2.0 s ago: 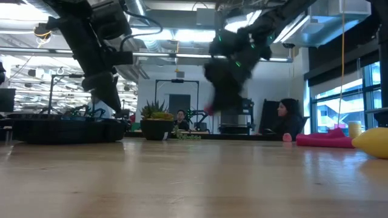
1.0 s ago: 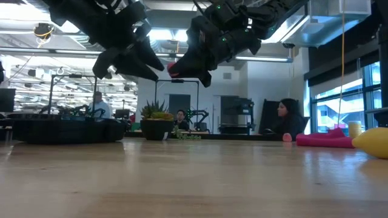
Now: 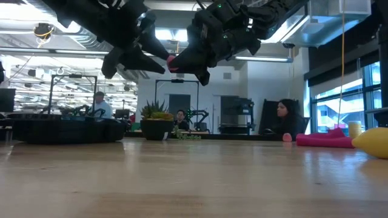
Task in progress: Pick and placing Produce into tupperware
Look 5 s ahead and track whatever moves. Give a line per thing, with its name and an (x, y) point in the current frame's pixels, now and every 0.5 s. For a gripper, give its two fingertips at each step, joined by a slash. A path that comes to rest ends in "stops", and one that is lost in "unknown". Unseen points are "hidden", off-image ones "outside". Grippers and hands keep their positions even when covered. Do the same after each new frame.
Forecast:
small pink fruit: (173, 63) (171, 60) (170, 56) (171, 56) (171, 57) (170, 55) (170, 53) (170, 51) (170, 50) (171, 50) (168, 55)
robot's left gripper: (172, 60)/(165, 71) (174, 56)/(168, 66) (176, 51)/(169, 61) (176, 54)/(170, 64) (177, 62)/(173, 69) (180, 56)/(174, 66) (180, 53)/(174, 63) (180, 50)/(174, 61) (180, 46)/(174, 55) (178, 49)/(174, 58) (177, 52)/(174, 58)
robot's right gripper: (169, 65)/(169, 69) (169, 65)/(169, 68) (167, 59)/(167, 63) (166, 57)/(166, 61) (169, 60)/(168, 64) (168, 58)/(168, 62) (168, 58)/(168, 62) (168, 58)/(168, 62) (168, 58)/(168, 62) (168, 56)/(168, 62) (173, 47)/(170, 64)

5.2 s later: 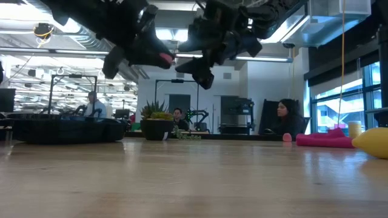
robot's left gripper: (173, 59)/(170, 65) (134, 95)/(133, 99) (111, 115)/(111, 117) (113, 113)/(113, 118) (134, 110)/(129, 108) (149, 98)/(142, 93) stops
robot's right gripper: (181, 50)/(178, 69) (191, 65)/(189, 84) (196, 70)/(195, 88) (199, 72)/(198, 91) (242, 90)/(245, 109) (285, 64)/(290, 77) (294, 45)/(292, 64) (317, 76)/(318, 86) (366, 104)/(355, 105) outside/(379, 107) outside/(386, 129)

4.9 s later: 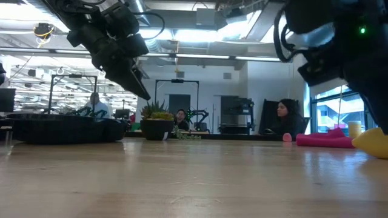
yellow lemon: (376, 143) (375, 144) (331, 132) (287, 121) (250, 102) (218, 79) (185, 56) (185, 55) (184, 54) stops
robot's left gripper: (149, 99)/(144, 96) (148, 100)/(144, 95) (148, 100)/(144, 96) (148, 100)/(144, 95) (148, 89)/(138, 86) (156, 71)/(143, 71) (170, 45)/(158, 56) (179, 36)/(168, 51) (187, 43)/(178, 59) (196, 41)/(187, 58) (195, 45)/(188, 58)
robot's right gripper: outside outside outside/(387, 156) (360, 159)/(355, 154) (196, 86)/(200, 94) (178, 64)/(180, 74) (175, 55)/(176, 67) (176, 54)/(177, 67) (175, 51)/(175, 64) stops

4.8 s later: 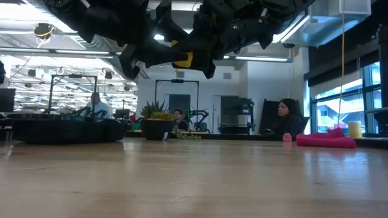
yellow lemon: (182, 53) (182, 53) (181, 48) (180, 44) (180, 45) (180, 48) (180, 48) (180, 48) (179, 51) (157, 63) (103, 88)
robot's left gripper: (195, 45)/(188, 58) (196, 43)/(189, 58) (196, 44)/(189, 59) (195, 45)/(189, 57) (196, 42)/(188, 56) (196, 39)/(189, 51) (195, 41)/(189, 53) (195, 43)/(189, 56) (195, 44)/(189, 57) (183, 65)/(178, 76) (100, 92)/(100, 95)
robot's right gripper: (173, 50)/(173, 64) (173, 49)/(173, 63) (173, 47)/(173, 62) (172, 38)/(170, 54) (172, 44)/(171, 59) (171, 45)/(171, 60) (171, 45)/(170, 60) (171, 44)/(170, 59) (171, 41)/(170, 60) (198, 75)/(198, 98) (200, 78)/(199, 100)

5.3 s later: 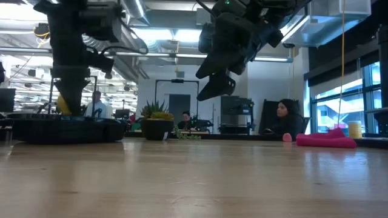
red strawberry: hidden hidden hidden hidden hidden hidden hidden hidden (204, 83) (183, 57) hidden
robot's left gripper: (76, 110)/(77, 114) (85, 104)/(84, 108) (170, 63)/(164, 54) (172, 63)/(165, 54) (172, 64)/(167, 56) (172, 64)/(167, 57) (171, 66)/(166, 58) (171, 66)/(166, 58) (170, 66)/(162, 63) (180, 45)/(168, 53) (184, 34)/(174, 47)
robot's right gripper: (200, 78)/(199, 100) (234, 94)/(236, 115) (347, 109)/(342, 113) outside outside outside outside outside (215, 94)/(215, 100) (178, 52)/(177, 60) (169, 39)/(168, 46)

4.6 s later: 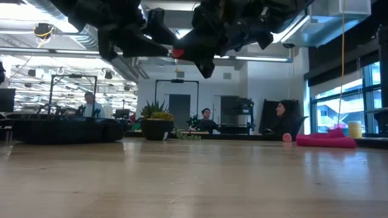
red strawberry: (178, 51) hidden hidden hidden hidden hidden (143, 91) (121, 109) hidden hidden hidden
robot's left gripper: (180, 45)/(168, 53) (185, 32)/(175, 46) (184, 32)/(178, 41) (182, 38)/(179, 44) (181, 41)/(179, 45) (178, 50)/(176, 53) (153, 81)/(153, 82) (123, 104)/(123, 104) (120, 104)/(118, 107) (137, 93)/(135, 100) (145, 73)/(147, 72)
robot's right gripper: (176, 48)/(174, 55) (168, 36)/(167, 43) (168, 36)/(167, 43) (168, 36)/(167, 43) (169, 34)/(168, 44) (170, 42)/(170, 51) (179, 54)/(179, 64) (181, 59)/(181, 68) (196, 84)/(197, 91) (238, 110)/(244, 112) (240, 99)/(246, 102)

